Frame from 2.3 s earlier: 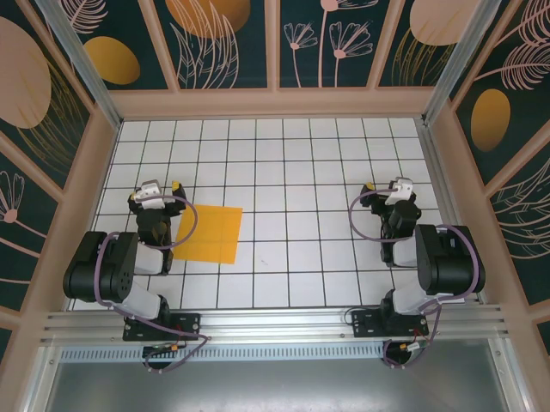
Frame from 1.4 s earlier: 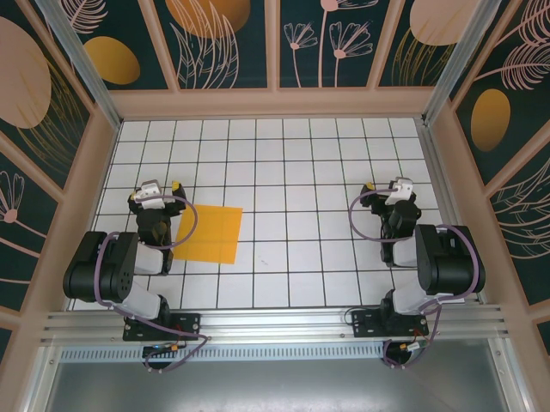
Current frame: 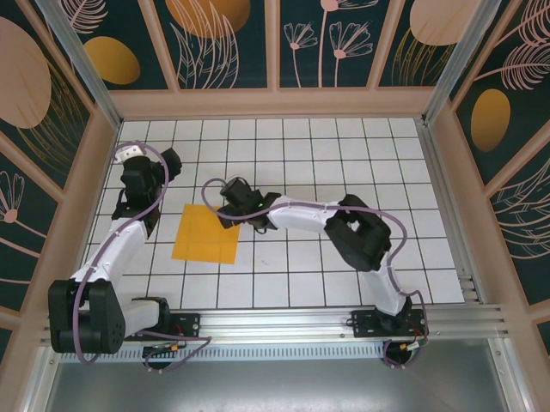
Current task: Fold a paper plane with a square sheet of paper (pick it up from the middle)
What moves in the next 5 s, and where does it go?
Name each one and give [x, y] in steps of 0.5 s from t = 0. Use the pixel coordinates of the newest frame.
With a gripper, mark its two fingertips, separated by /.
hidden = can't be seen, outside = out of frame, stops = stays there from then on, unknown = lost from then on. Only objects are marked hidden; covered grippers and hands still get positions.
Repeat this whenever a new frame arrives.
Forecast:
orange square paper sheet: [209, 233] [212, 233] [259, 227] [273, 226] [275, 226] [294, 224] [312, 222] [313, 221] [313, 221] [309, 219] [291, 205]
robot's left gripper: [140, 168]/[167, 153] [139, 173]/[167, 158] [139, 173]/[167, 157] [141, 174]/[169, 159] [142, 177]/[170, 162] [144, 179]/[172, 164] [149, 181]/[176, 167] [152, 180]/[179, 167] [152, 180]/[179, 167] [153, 181]/[179, 167] [173, 183]/[193, 171]
robot's right gripper: [226, 213]/[250, 200] [225, 236]/[242, 216] [276, 216]/[295, 198] [244, 205]/[267, 190] [256, 211]/[279, 201] [285, 205]/[309, 203] [305, 198]/[333, 198] [298, 219]/[324, 212] [298, 220]/[324, 214] [301, 218]/[321, 213] [285, 193]/[291, 194]

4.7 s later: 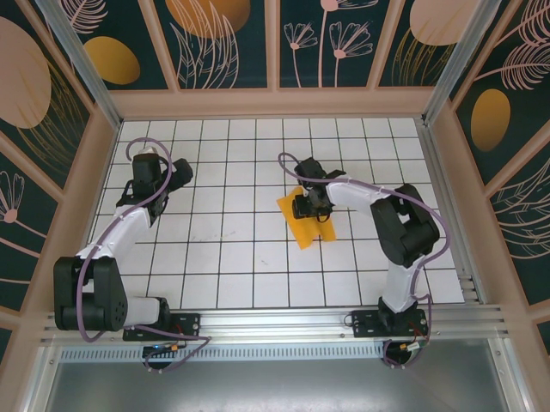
orange square paper sheet: [307, 217] [280, 197] [288, 205] [290, 209] [291, 211] stops
robot's left gripper: [157, 181]/[182, 167] [184, 187]/[201, 176] [222, 195]/[232, 188] [255, 199]/[260, 195] [277, 197]/[279, 195] [282, 199]/[282, 199] [281, 201]/[282, 201] [281, 201]/[282, 200] [280, 199]/[284, 198] [269, 191]/[278, 187] [253, 199]/[263, 194]
robot's right gripper: [300, 213]/[313, 211] [279, 191]/[284, 192] [287, 199]/[291, 201] [292, 202]/[295, 204] [293, 205]/[297, 207] [293, 205]/[297, 207] [293, 207]/[299, 210] [294, 209]/[303, 213] [297, 211]/[304, 214] stops

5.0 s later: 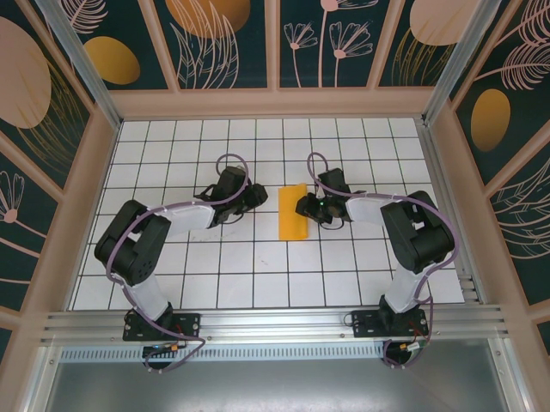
robot's left gripper: [253, 199]/[263, 194] [249, 199]/[261, 193] [250, 198]/[262, 192] [252, 199]/[264, 194] [253, 201]/[265, 196] [254, 203]/[266, 197] [262, 205]/[271, 201] [280, 201]/[283, 199] [283, 203]/[284, 203] stops

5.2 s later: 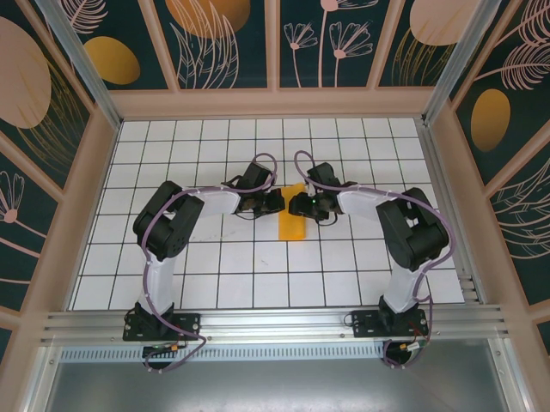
robot's right gripper: [293, 210]/[305, 213] [294, 203]/[300, 204] [294, 213]/[297, 214] [298, 217]/[301, 217] [297, 218]/[300, 218] [298, 227]/[300, 227] [305, 236]/[307, 236] [300, 204]/[301, 204] [305, 206]/[306, 206] [303, 197]/[304, 197] [302, 196]/[303, 196]

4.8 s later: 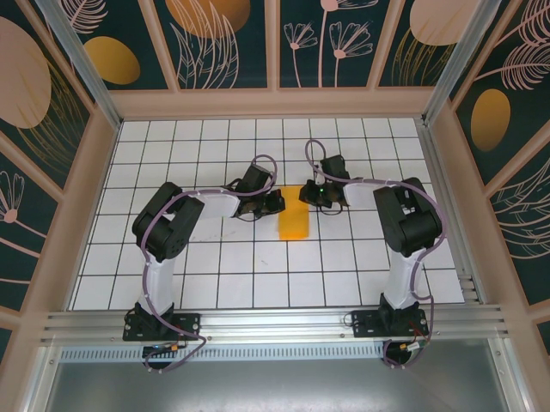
robot's right gripper: [301, 197]/[302, 197] [303, 194]/[304, 195] [300, 190]/[301, 190] [306, 186]/[306, 186] [308, 180]/[310, 181] [300, 208]/[302, 208] [302, 214]/[304, 214] [304, 220]/[306, 220] [301, 225]/[302, 225] [307, 235]/[308, 235] [306, 213]/[307, 213]

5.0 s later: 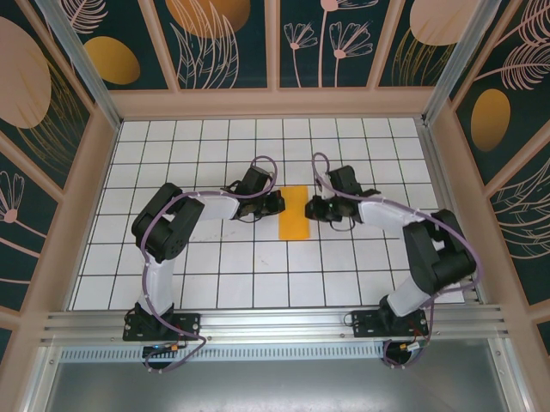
orange square paper sheet: [294, 213] [292, 215] [291, 219] [291, 226] [291, 226] [292, 226] [292, 225] stops
robot's left gripper: [282, 207]/[282, 207] [282, 207]/[282, 207] [279, 213]/[281, 213] [275, 218]/[279, 217] [290, 237]/[291, 237] stops
robot's right gripper: [306, 214]/[308, 214] [298, 196]/[299, 197] [310, 211]/[311, 211] [309, 217]/[310, 217] [309, 216]/[310, 216] [305, 209]/[306, 210] [299, 225]/[299, 225] [299, 231]/[299, 231] [299, 230]/[299, 230] [300, 230]/[300, 230] [311, 223]/[311, 223]

